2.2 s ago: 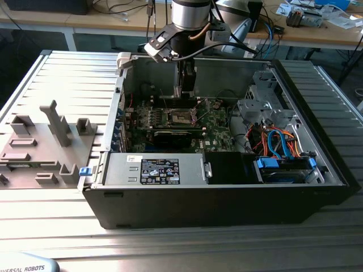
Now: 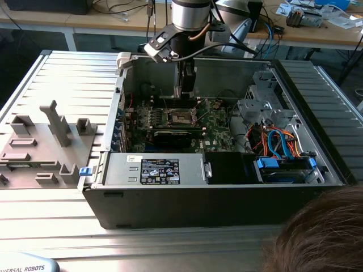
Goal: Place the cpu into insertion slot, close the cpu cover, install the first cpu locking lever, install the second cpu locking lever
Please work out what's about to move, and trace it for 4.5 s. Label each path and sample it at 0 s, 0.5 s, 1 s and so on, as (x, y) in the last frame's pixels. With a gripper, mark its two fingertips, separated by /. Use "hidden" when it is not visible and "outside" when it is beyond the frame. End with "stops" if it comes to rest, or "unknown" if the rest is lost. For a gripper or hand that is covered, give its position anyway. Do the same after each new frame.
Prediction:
square metallic CPU: (183, 96) (183, 96) (183, 96) (183, 97) (183, 97) (183, 97) (182, 98) (182, 101) (182, 103) (181, 105)
gripper: (184, 99)/(183, 89) (184, 99)/(183, 89) (184, 100)/(183, 89) (184, 100)/(183, 90) (184, 100)/(183, 90) (184, 100)/(183, 90) (184, 101)/(183, 90) (184, 104)/(182, 93) (184, 108)/(182, 97) (184, 108)/(182, 98)

